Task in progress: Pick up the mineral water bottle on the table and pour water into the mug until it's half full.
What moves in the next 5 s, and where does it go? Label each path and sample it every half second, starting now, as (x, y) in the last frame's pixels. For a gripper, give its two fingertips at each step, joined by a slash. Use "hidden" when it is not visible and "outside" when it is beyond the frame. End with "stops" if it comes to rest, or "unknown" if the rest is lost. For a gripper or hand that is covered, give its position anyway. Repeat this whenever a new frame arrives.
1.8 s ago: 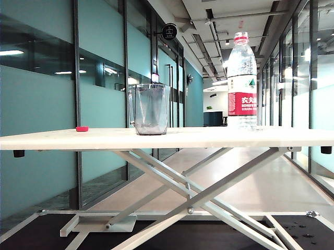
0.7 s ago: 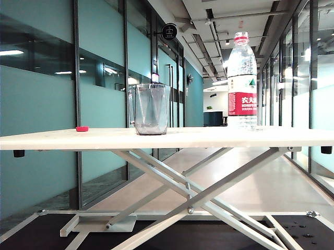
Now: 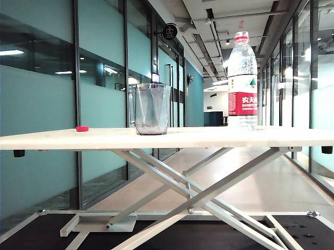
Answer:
clear water bottle with red label: (242, 83) (242, 83) (242, 83) (242, 83) (242, 83) (242, 83) (241, 83) (242, 83) (241, 83) (229, 84) (210, 86)
robot's right gripper: outside (321, 14)/outside (266, 57)/(298, 64) (240, 98)/(267, 103) (230, 101)/(255, 105) (228, 98)/(253, 102) (226, 99)/(250, 102) (226, 99)/(250, 102) (232, 97)/(244, 98) (216, 100)/(228, 95) (204, 97)/(212, 86)

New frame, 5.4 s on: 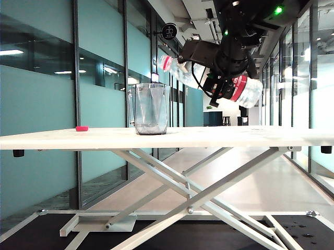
clear water bottle with red label: (211, 81) (210, 75) (209, 70) (211, 71) (213, 69) (215, 63) (221, 63) (227, 63) (233, 64) (237, 79) (231, 82)
robot's right gripper: (216, 93)/(221, 79) (214, 89)/(218, 74) (215, 82)/(217, 67) (220, 83)/(219, 68) (225, 81)/(222, 66) (224, 72)/(222, 57) (224, 72)/(222, 57) (200, 80)/(208, 69) (219, 78)/(233, 77) (215, 93)/(237, 99) (212, 81)/(237, 86)

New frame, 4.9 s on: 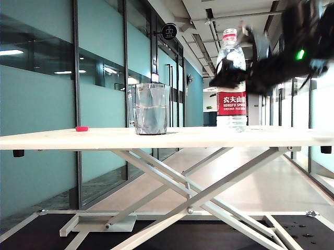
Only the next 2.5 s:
robot's right gripper: (212, 84)/(237, 89) (239, 68)/(267, 74) outside outside outside outside

